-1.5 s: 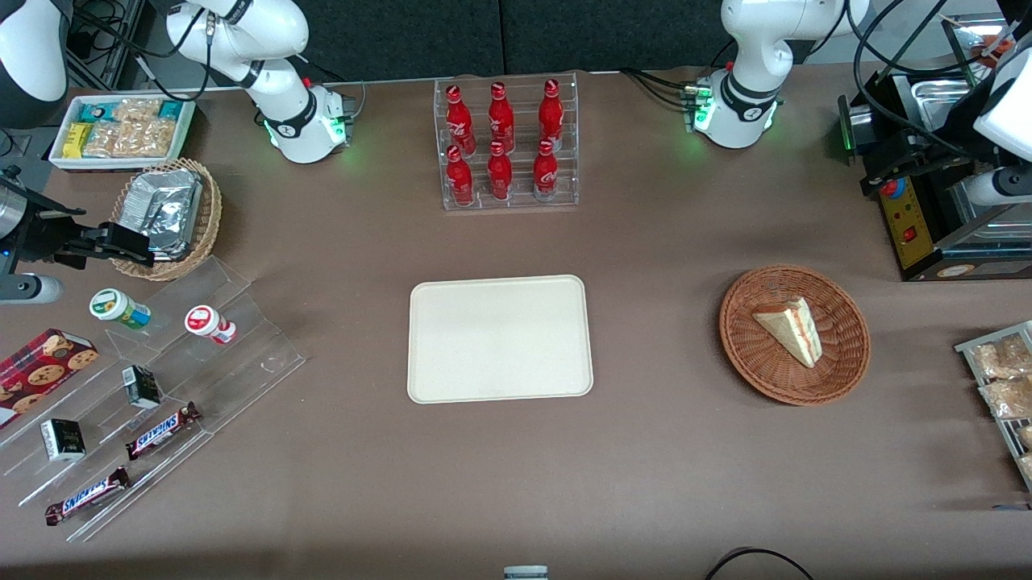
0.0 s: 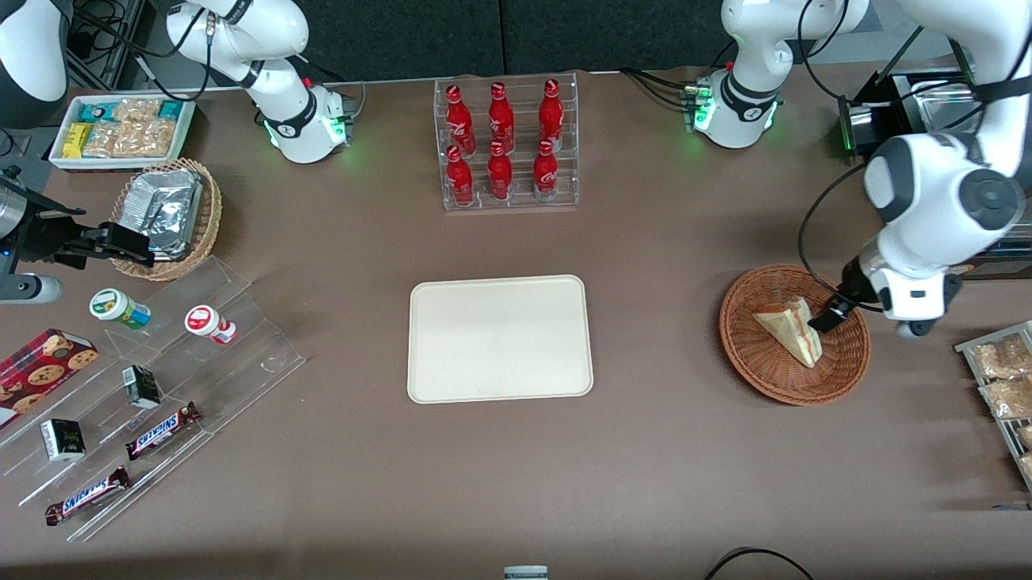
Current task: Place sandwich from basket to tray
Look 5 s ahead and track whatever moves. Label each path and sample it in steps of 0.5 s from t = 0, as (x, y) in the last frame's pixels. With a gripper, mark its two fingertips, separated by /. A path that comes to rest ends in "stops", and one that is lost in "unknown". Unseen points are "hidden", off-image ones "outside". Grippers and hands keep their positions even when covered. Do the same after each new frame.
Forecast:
triangular sandwich: (792, 330) (792, 332) (792, 335) (792, 337) (790, 330) (759, 305) (649, 314) (562, 331) (529, 337) stops
gripper: (815, 325)/(841, 292) (794, 320)/(817, 290) (787, 327)/(809, 297) (786, 326)/(796, 311) (791, 318)/(796, 312) (767, 282)/(773, 277) (642, 288)/(649, 284) (544, 298)/(551, 296) (522, 314)/(529, 312) (512, 319)/(531, 316) (520, 306)/(569, 289)

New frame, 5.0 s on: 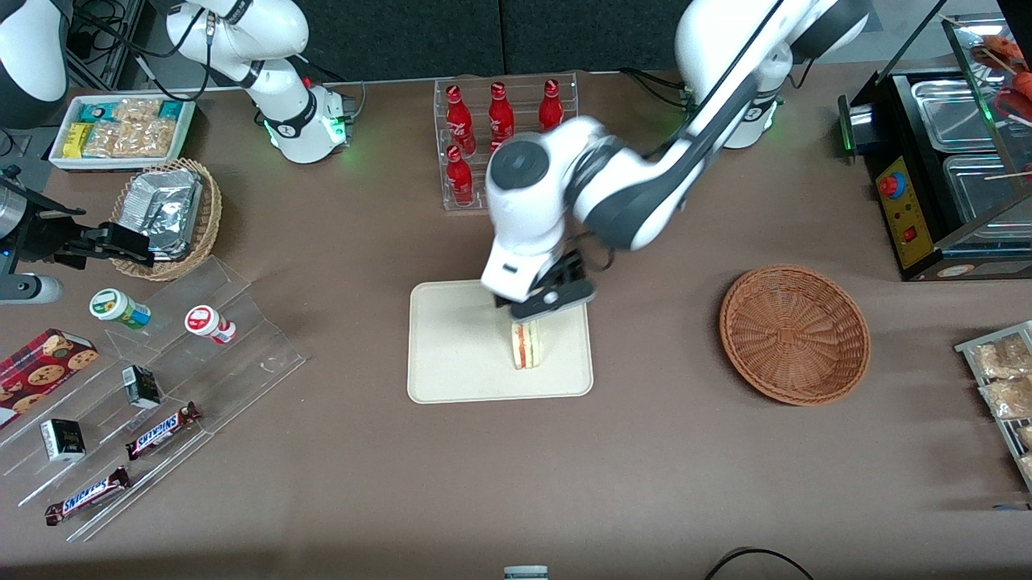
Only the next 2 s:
gripper: (518, 308)/(566, 292) (649, 264)/(704, 234) (784, 236)/(848, 211) (901, 184)/(971, 175) (905, 165)/(974, 156)

